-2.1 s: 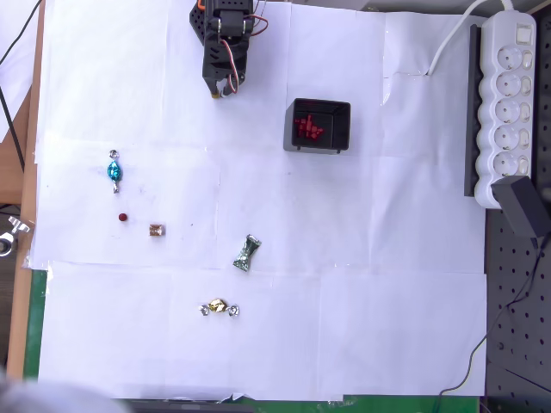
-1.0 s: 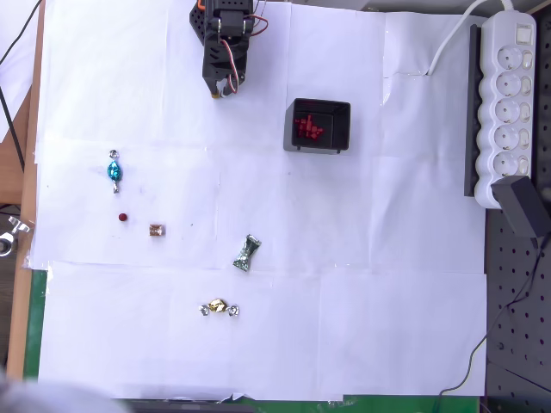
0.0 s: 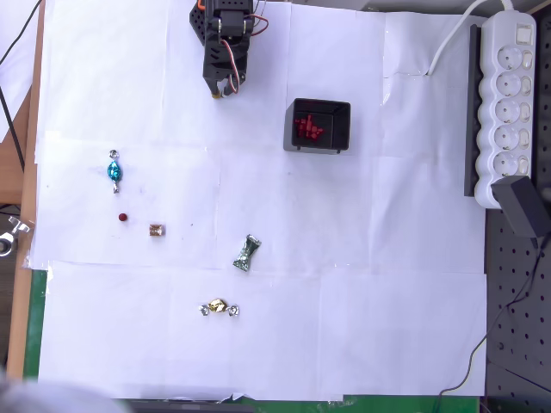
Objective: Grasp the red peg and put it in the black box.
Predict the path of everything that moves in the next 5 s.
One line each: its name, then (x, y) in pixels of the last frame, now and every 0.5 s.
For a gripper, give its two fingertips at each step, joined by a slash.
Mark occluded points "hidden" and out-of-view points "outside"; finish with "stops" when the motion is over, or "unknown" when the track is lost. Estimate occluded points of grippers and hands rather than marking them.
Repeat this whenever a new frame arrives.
black robot gripper: (216, 96)/(225, 95) (203, 123)/(211, 123) (173, 134)/(180, 136) (160, 149)/(167, 151) (151, 164)/(159, 166) (155, 172)/(162, 174) (143, 177)/(149, 180) (138, 179)/(144, 182) (136, 183)/(143, 187) (132, 187)/(149, 198) (129, 189)/(150, 202)

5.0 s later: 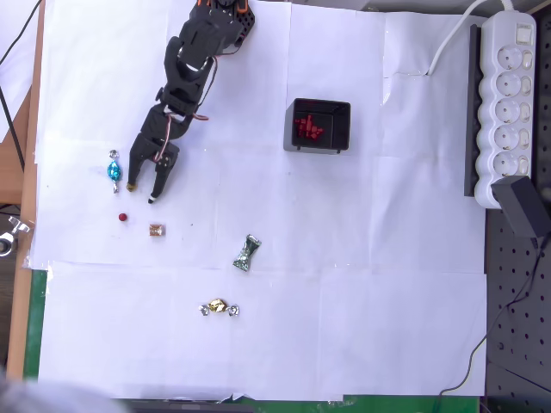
black robot gripper: (130, 188)/(151, 202) (116, 193)/(137, 206) (115, 199)/(136, 212) (114, 205)/(134, 218) (112, 209)/(134, 223) (109, 213)/(134, 227) (109, 213)/(134, 227) (110, 213)/(134, 227) stops

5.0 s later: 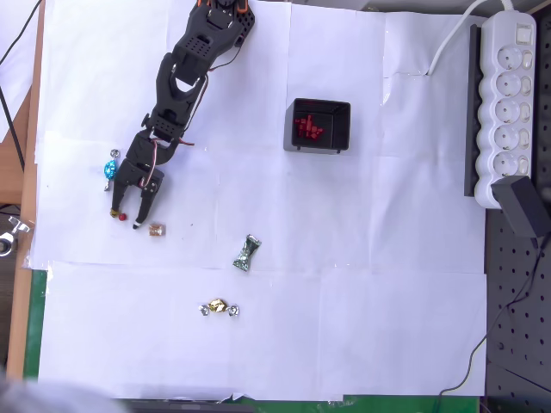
red peg: (122, 217) (120, 216) (156, 198) (222, 165) (301, 128) (321, 127) (314, 134) stops
black robot gripper: (114, 214)/(135, 227) (114, 214)/(124, 220) (150, 196)/(161, 201) (217, 163)/(228, 166) (297, 128)/(306, 126) (316, 127)/(327, 122) (316, 126)/(333, 116) (299, 127)/(316, 118) (264, 130)/(276, 124) (228, 133)/(237, 131) (219, 113)/(227, 112)

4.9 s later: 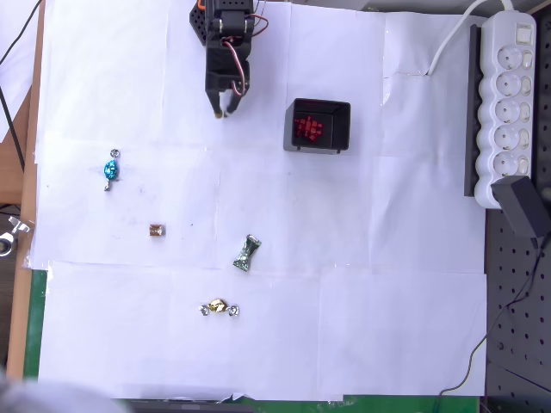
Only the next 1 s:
black robot gripper: (219, 116)/(226, 115) (220, 96)/(229, 94) (220, 96)/(228, 95)

